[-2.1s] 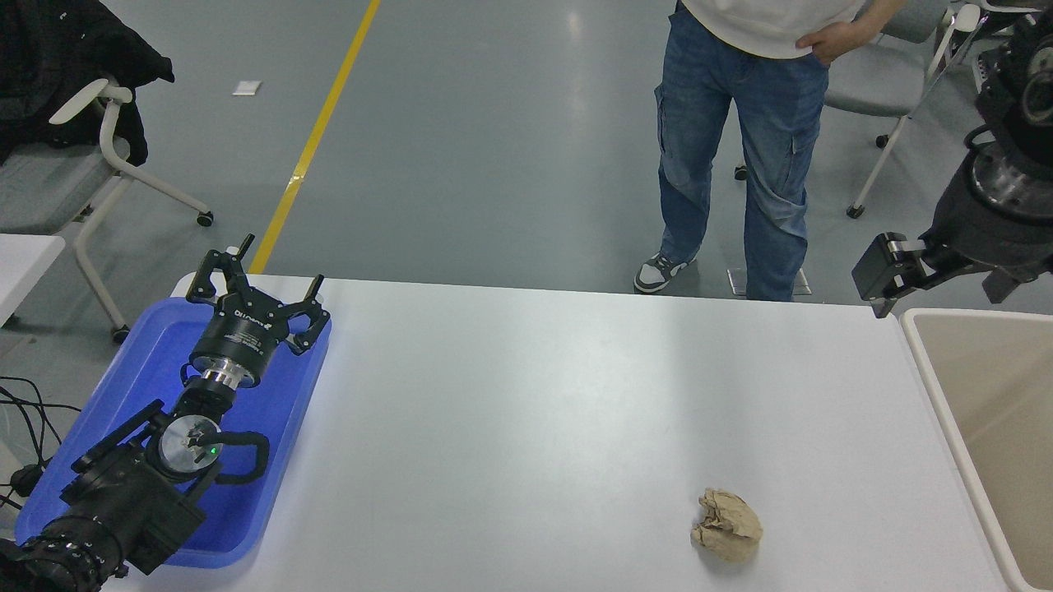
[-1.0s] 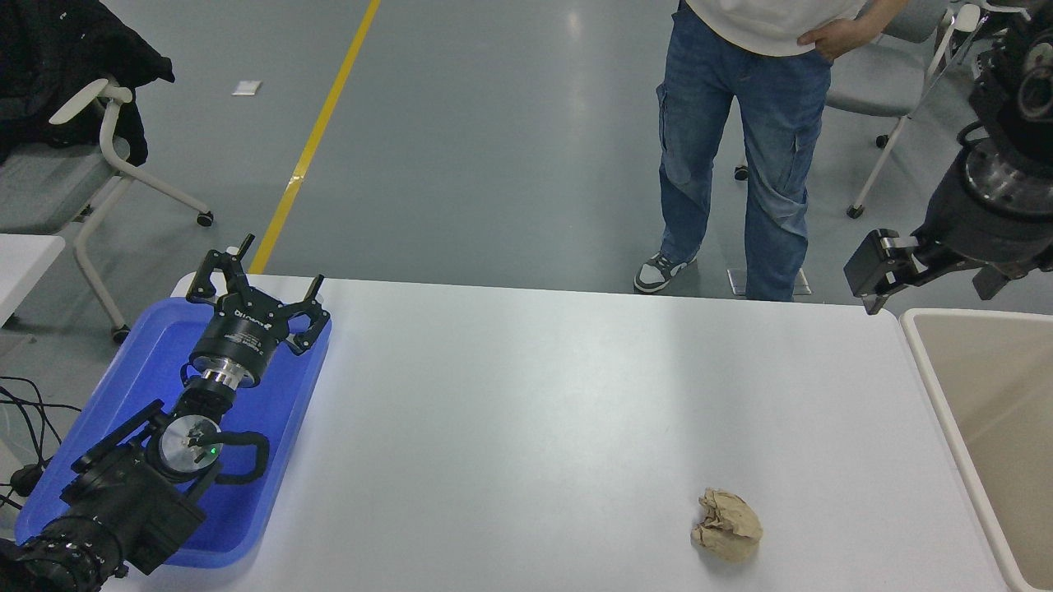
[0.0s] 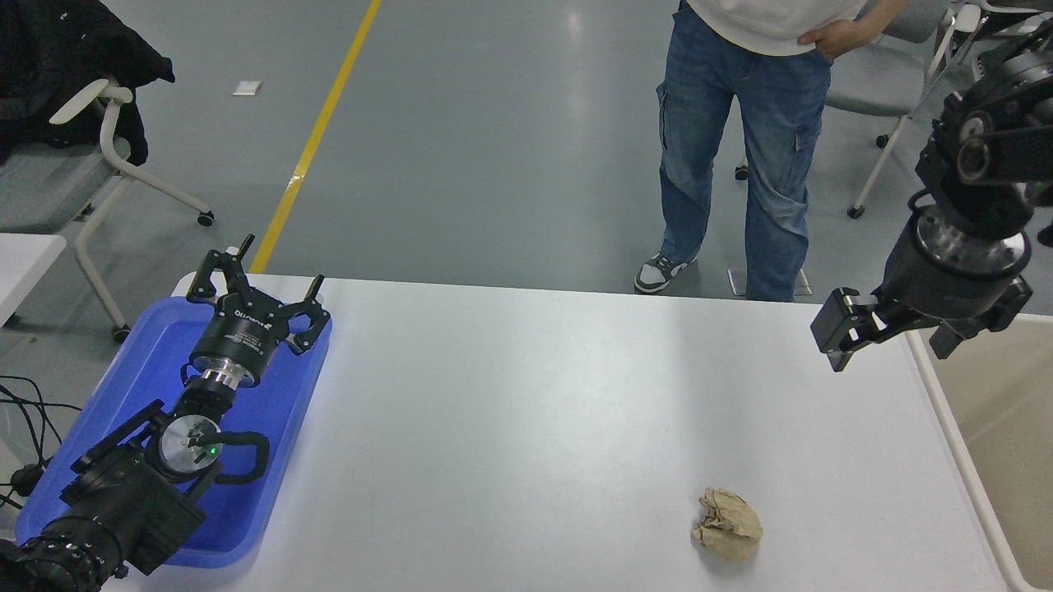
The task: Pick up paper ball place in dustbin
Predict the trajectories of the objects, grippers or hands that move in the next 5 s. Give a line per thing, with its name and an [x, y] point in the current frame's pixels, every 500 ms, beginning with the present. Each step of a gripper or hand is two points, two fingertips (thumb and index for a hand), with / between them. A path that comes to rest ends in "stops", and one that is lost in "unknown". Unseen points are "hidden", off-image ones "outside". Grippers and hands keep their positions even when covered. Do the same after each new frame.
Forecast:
crumpled brown paper ball: [727, 525] [727, 525] [727, 525] [727, 525] [727, 525] [727, 525] [728, 526] [732, 532] [744, 546] [761, 541] [792, 504]
robot's right gripper: [842, 355]/[939, 344] [807, 410]/[895, 403] [767, 442]/[845, 442] [730, 488]/[803, 489] [695, 496]/[761, 493] [684, 501]/[746, 490] [708, 518]/[768, 501] [712, 529]/[766, 514] [742, 548]/[742, 548] [760, 541]/[760, 541] [771, 511]/[771, 511]

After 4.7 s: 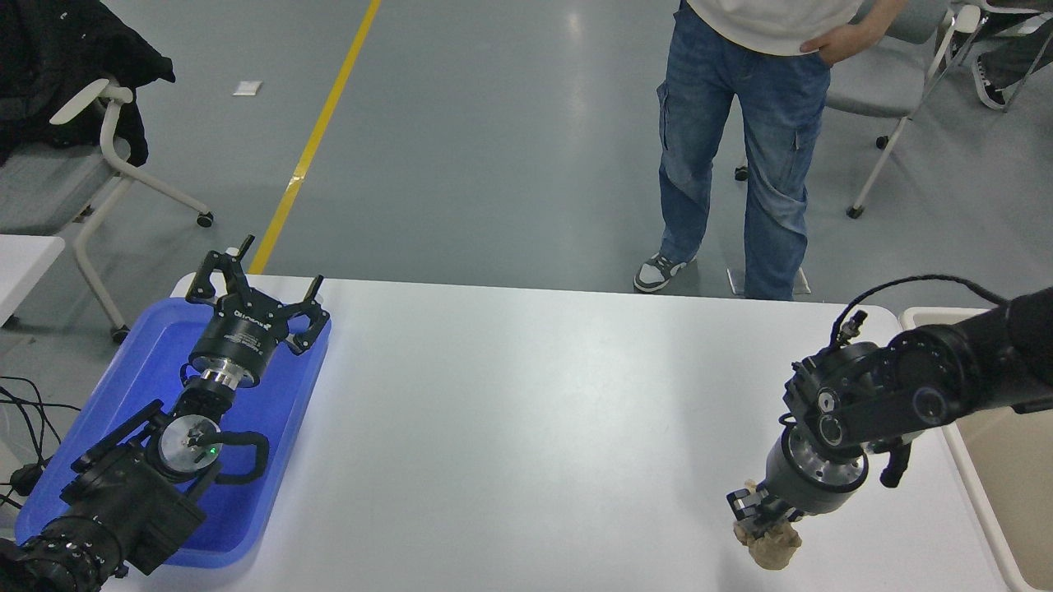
crumpled brown paper ball: [768, 531] [808, 485] [849, 428] [887, 356] [971, 331] hidden hidden hidden [1051, 399] hidden hidden
right hand: [800, 48]/[821, 64] [799, 50]/[820, 65] [798, 51]/[819, 66] [798, 51]/[819, 66] [796, 51]/[818, 66] [797, 51]/[819, 66] [801, 50]/[822, 65] [804, 48]/[825, 63] [803, 47]/[824, 62] [807, 45]/[828, 59] [837, 45]/[858, 60]
robot's right gripper: [765, 528]/[765, 528] [777, 499]/[777, 499] [839, 432]/[839, 432] [887, 328]/[887, 328] [941, 309]/[941, 309] outside outside outside outside outside outside

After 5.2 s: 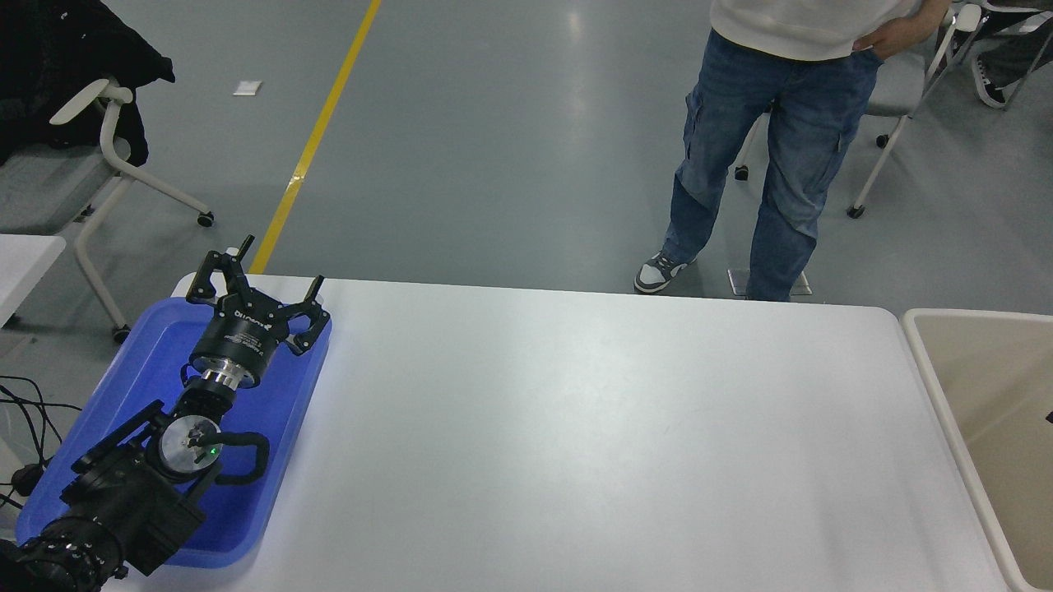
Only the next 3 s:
left hand: outside [903, 87]/[880, 120] [947, 157]/[929, 184] [1024, 410]/[1004, 434] outside outside outside
robot's right gripper: outside outside outside outside [953, 348]/[934, 410] [908, 266]/[856, 315] [874, 258]/[815, 299]

